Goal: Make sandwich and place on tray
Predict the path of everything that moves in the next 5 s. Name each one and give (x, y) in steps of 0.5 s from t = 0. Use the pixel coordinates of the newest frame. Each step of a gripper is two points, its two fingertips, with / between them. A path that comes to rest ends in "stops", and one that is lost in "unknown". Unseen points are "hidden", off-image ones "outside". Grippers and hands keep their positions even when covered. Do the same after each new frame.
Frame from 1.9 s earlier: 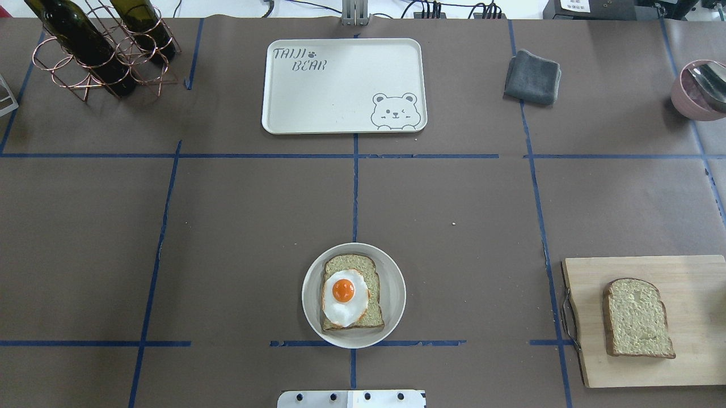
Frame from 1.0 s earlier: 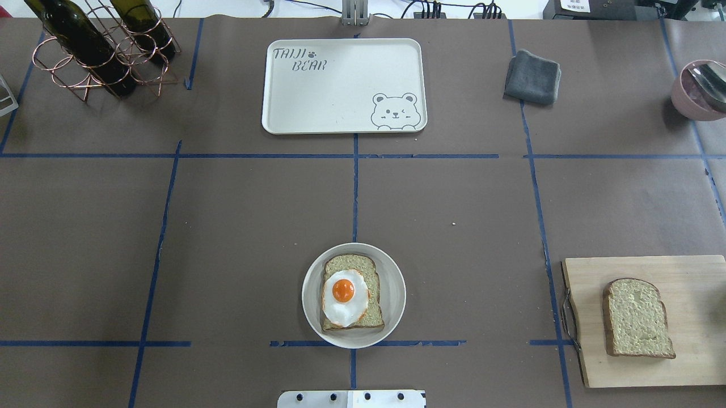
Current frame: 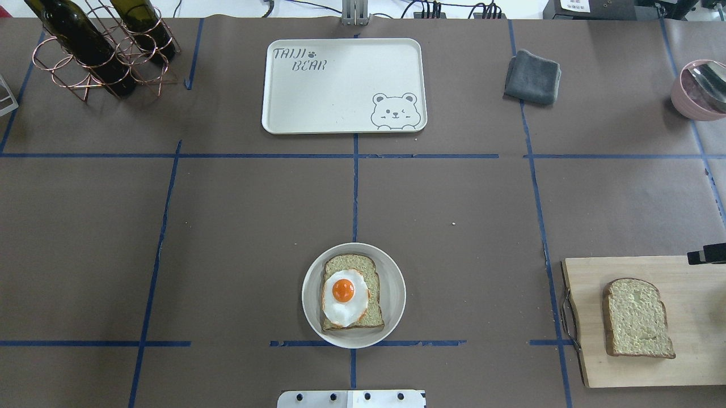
plain bread slice: (639, 318) (639, 318) (639, 318) (639, 318) (636, 319) (630, 320) (628, 323) (620, 317) (595, 292) (545, 254) (463, 234)
robot's right gripper: (689, 259)/(725, 262) (654, 276)/(688, 279) (640, 292)/(671, 293) (645, 300)/(670, 301) (644, 305)/(666, 305) (648, 307)/(658, 307) (657, 311)/(657, 311) (649, 303)/(650, 303) (623, 274)/(623, 274) (574, 238)/(574, 238) (492, 206)/(493, 206)

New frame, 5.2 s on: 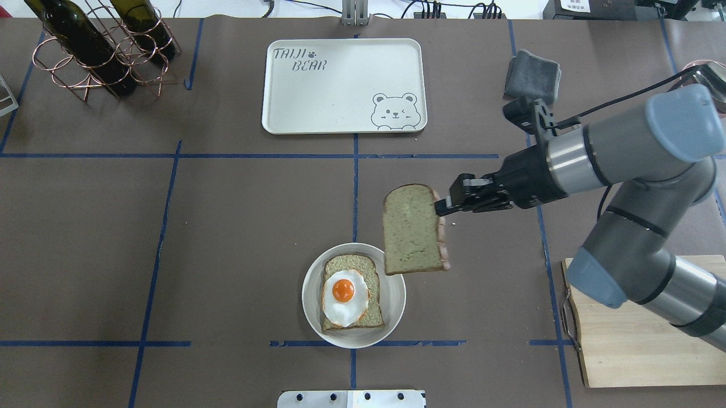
plain bread slice: (414, 230) (350, 273) (346, 282) (349, 286) stops
robot's left gripper: outside outside outside outside outside outside outside outside (73, 169)/(99, 183) (180, 245)/(211, 250) (252, 286)/(292, 283)
robot's right gripper: (440, 210)/(440, 210) (363, 257)/(364, 257) (364, 270)/(364, 270) (373, 272)/(374, 272) (376, 261)/(395, 263) (412, 214)/(450, 218) (529, 166)/(566, 161) (671, 139)/(705, 128) outside outside outside

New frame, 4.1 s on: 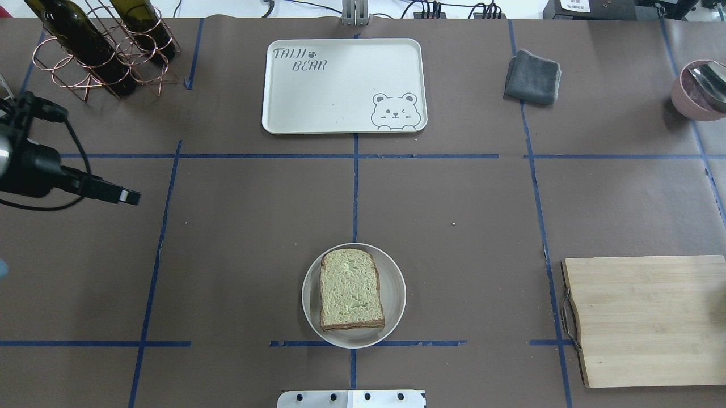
plain bread slice: (351, 289) (351, 289) (351, 289) (352, 289) (350, 288) (361, 287) (361, 287) (361, 287) (357, 254) (345, 193) (340, 121)
round white plate: (354, 295) (354, 295) (354, 295) (354, 295) (354, 295) (357, 295) (357, 295) (357, 295) (353, 264) (341, 205) (335, 134)
bread slice with egg: (352, 294) (352, 294) (352, 294) (352, 294) (352, 294) (356, 294) (356, 294) (356, 294) (352, 263) (339, 204) (333, 134)
fried egg: hidden hidden hidden hidden hidden hidden hidden hidden (345, 255) (334, 206) (329, 135)
robot's left gripper: (109, 188)/(137, 199) (202, 266)/(236, 269) (265, 286)/(305, 282) (298, 285)/(323, 282) (304, 290)/(322, 288) (308, 290)/(321, 289) (306, 291)/(319, 290) (312, 291)/(315, 291) (311, 275)/(313, 274) (283, 190)/(284, 189) (289, 105)/(290, 105)

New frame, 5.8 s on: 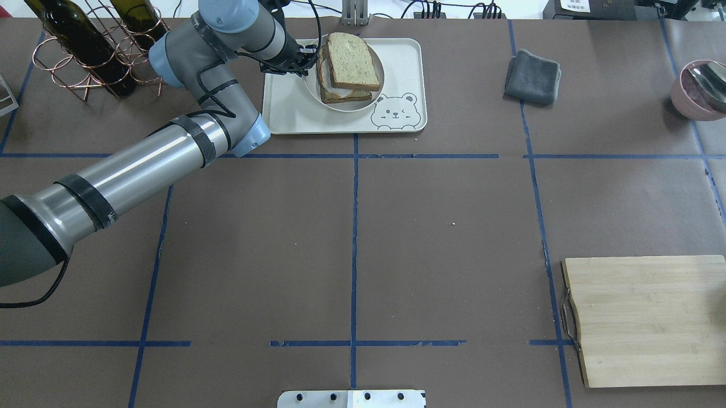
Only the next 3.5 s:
robot's left gripper: (303, 73)/(307, 72) (288, 69)/(316, 66) (238, 64)/(275, 66) (138, 87)/(177, 97) outside outside outside outside

